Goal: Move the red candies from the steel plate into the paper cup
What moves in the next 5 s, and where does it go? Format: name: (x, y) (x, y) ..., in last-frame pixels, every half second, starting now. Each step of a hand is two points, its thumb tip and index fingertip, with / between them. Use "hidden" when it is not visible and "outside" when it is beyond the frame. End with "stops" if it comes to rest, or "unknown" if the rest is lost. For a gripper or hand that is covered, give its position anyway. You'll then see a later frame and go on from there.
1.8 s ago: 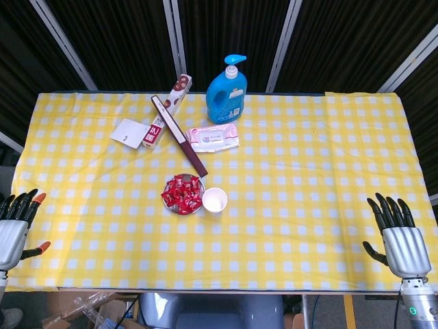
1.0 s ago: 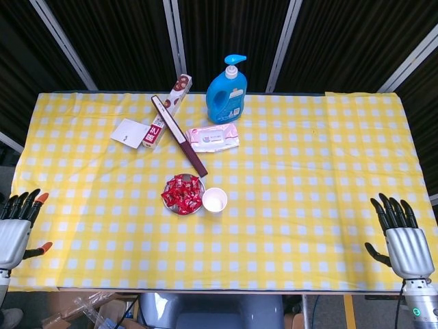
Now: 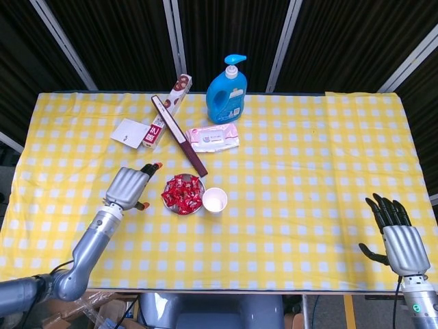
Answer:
red wrapped candy: (190, 206) (190, 206) (190, 206) (195, 211) (194, 217) (194, 217) hidden (194, 217) stops
red wrapped candy: (185, 188) (185, 188) (186, 192) (185, 194) (182, 188) (205, 191) (220, 195) (220, 201) (217, 204) stops
left robot hand: (148, 204)/(162, 164) (171, 207)/(183, 173) (177, 208)/(187, 185) (177, 203)/(185, 189) (175, 194)/(182, 183) (199, 198)/(205, 186) (213, 203)/(220, 190) (211, 206)/(222, 188) (194, 208)/(207, 185) (173, 211)/(186, 185) (163, 211)/(174, 184)

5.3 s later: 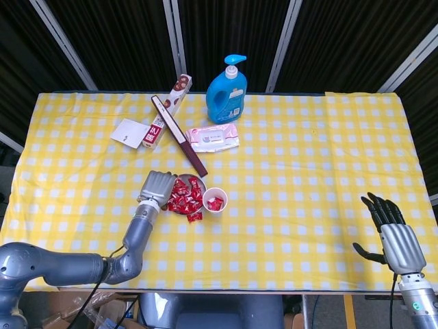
red wrapped candy: (178, 191) (183, 191) (184, 193) (183, 197) (183, 194) (193, 192) (214, 200) (211, 204) stops
red wrapped candy: (172, 203) (176, 203) (178, 203) hidden hidden hidden (170, 199) (170, 199) hidden (178, 200) (183, 198)
red wrapped candy: (182, 199) (185, 199) (187, 199) (187, 199) (187, 199) (187, 199) hidden hidden (187, 199) (189, 197) (192, 193)
left robot hand: (165, 209)/(175, 182) (170, 207)/(181, 178) (175, 208)/(184, 184) (179, 206)/(187, 191) (180, 201)/(187, 189) (190, 199)/(197, 186) (209, 209)/(219, 192) (205, 208)/(218, 182) (172, 209)/(183, 182) (170, 212)/(181, 185) (176, 210)/(186, 184)

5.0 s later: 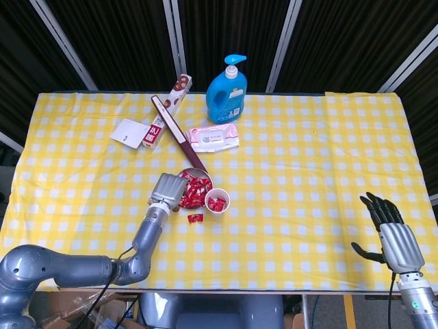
red wrapped candy: (183, 198) (183, 198) (185, 196) (185, 195) (184, 193) (193, 191) (215, 196) (219, 200) stops
left robot hand: (176, 210)/(186, 184) (176, 207)/(186, 181) (180, 204)/(189, 185) (182, 201)/(189, 188) (180, 199)/(187, 187) (189, 197)/(196, 185) (208, 202)/(216, 188) (201, 205)/(211, 185) (180, 201)/(191, 174) (177, 203)/(189, 174) (183, 204)/(193, 185)

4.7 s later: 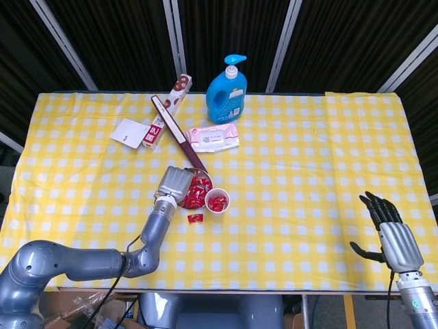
red wrapped candy: (192, 193) (192, 196) (190, 191) (202, 191) (217, 196) (223, 204) stops
left robot hand: (180, 204)/(191, 180) (186, 203)/(194, 190) (184, 197)/(192, 185) (196, 197)/(204, 186) (211, 202)/(219, 190) (216, 208)/(224, 198) (216, 208)/(227, 193) (214, 210)/(227, 188) (198, 213)/(213, 186) (183, 223)/(195, 198) (185, 232)/(195, 211)

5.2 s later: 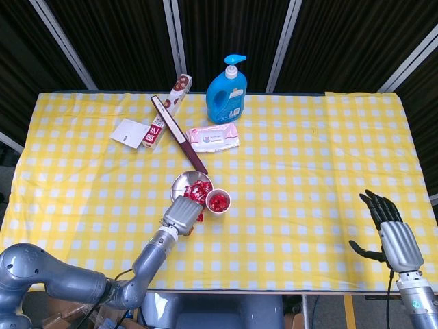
red wrapped candy: (196, 219) (192, 222) (191, 221) (190, 224) (195, 217) (211, 201) (217, 199) stops
red wrapped candy: (194, 188) (194, 188) (194, 188) (194, 188) (194, 188) hidden hidden (194, 188) (194, 188) (195, 192) (194, 199)
left robot hand: (188, 234)/(198, 215) (187, 234)/(196, 218) (181, 232)/(192, 215) (183, 230)/(191, 219) (189, 223)/(196, 212) (203, 209)/(211, 195) (208, 209)/(218, 191) (184, 205)/(194, 184) (178, 209)/(189, 182) (183, 211)/(194, 186) (187, 209)/(196, 192)

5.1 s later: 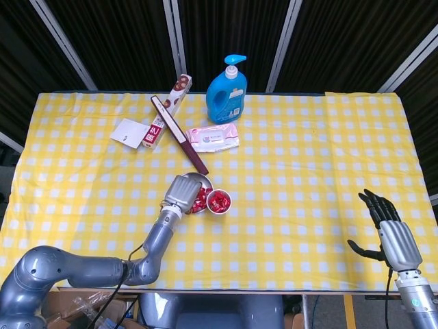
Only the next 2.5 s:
red wrapped candy: (194, 200) (190, 199) (193, 190) (217, 197) (224, 202) (223, 202)
left robot hand: (188, 209)/(196, 193) (183, 206)/(191, 194) (185, 197)/(192, 184) (209, 205)/(217, 192) (213, 215)/(223, 198) (211, 215)/(222, 193)

